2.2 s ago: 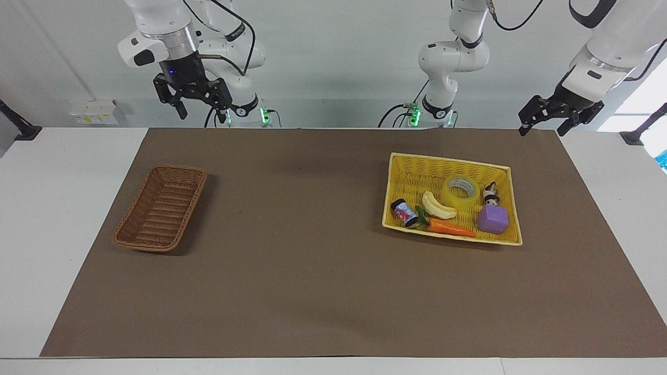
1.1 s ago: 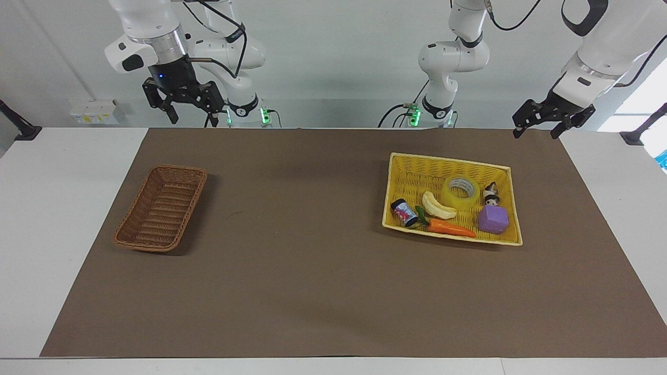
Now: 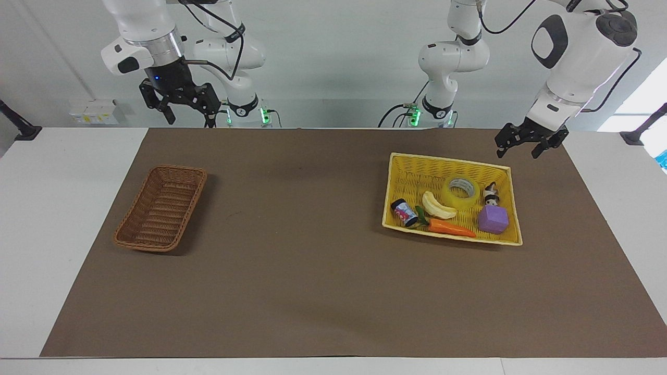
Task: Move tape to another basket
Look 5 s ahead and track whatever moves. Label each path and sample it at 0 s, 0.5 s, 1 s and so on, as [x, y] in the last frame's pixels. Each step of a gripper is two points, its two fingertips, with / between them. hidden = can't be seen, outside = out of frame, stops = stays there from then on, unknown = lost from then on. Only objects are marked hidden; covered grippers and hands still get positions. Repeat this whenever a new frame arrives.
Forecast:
yellow tape roll: [461, 192] [461, 192] [461, 192] [461, 192] [461, 186] [465, 176] [469, 170] [444, 167] [389, 158] [340, 145] [315, 134]
robot's left gripper: [501, 156]/[533, 156] [495, 159]/[527, 160] [477, 177]/[505, 177] [459, 187]/[484, 186] [465, 188]/[471, 188] [474, 180]/[480, 180] [482, 175]/[488, 174] [455, 174]/[461, 174] [394, 163]/[400, 163] [346, 151]/[352, 151] [316, 142]/[321, 143]
robot's right gripper: [174, 121]/[211, 125] [174, 121]/[211, 125] [174, 121]/[211, 125] [174, 121]/[211, 125] [174, 121]/[211, 125] [174, 121]/[211, 125] [175, 121]/[211, 124] [175, 121]/[212, 124] [179, 121]/[215, 123] [180, 117]/[217, 119] [204, 124]/[239, 122]

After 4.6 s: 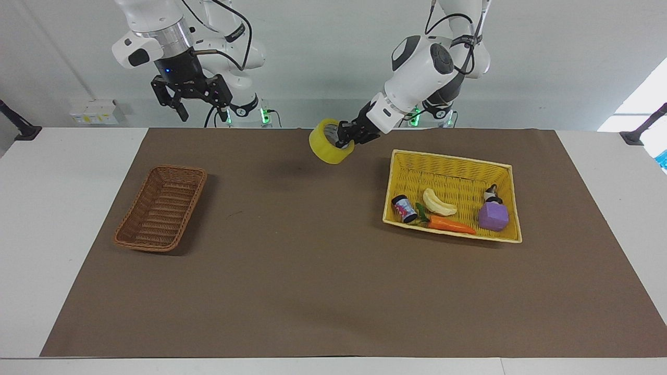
yellow tape roll: [331, 142] [309, 132] [304, 129] [301, 127] [298, 124] [293, 123] [281, 130] [234, 141] [194, 171] [171, 189] [169, 189]
robot's left gripper: [338, 148]/[344, 148] [311, 139]/[316, 140] [308, 137]/[313, 139] [304, 134]/[309, 135] [301, 131]/[306, 133] [298, 130]/[303, 132] [292, 123]/[306, 130] [306, 122]/[326, 131] [363, 152]/[383, 155] [412, 171]/[434, 169] [475, 170]/[504, 170]
robot's right gripper: [186, 118]/[223, 119] [218, 126]/[251, 121] [250, 134]/[277, 123] [271, 142]/[296, 128] [274, 132]/[298, 118] [281, 123]/[296, 115] [273, 126]/[287, 119] [229, 135]/[239, 130] [185, 163]/[195, 161] [161, 183]/[171, 181] [158, 186]/[169, 181]

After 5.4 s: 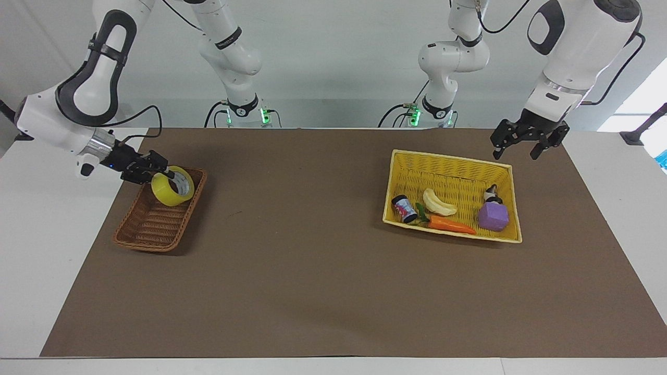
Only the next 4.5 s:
yellow tape roll: [173, 186] [171, 190] [164, 195] stops
robot's left gripper: [498, 157]/[533, 157] [513, 142]/[549, 143] stops
robot's right gripper: [163, 183]/[174, 177] [162, 188]/[172, 180] [138, 194]/[159, 181] [118, 195]/[148, 186] [129, 181]/[166, 179] [166, 157]/[202, 161] [187, 128]/[223, 133] [179, 123]/[217, 126] stops

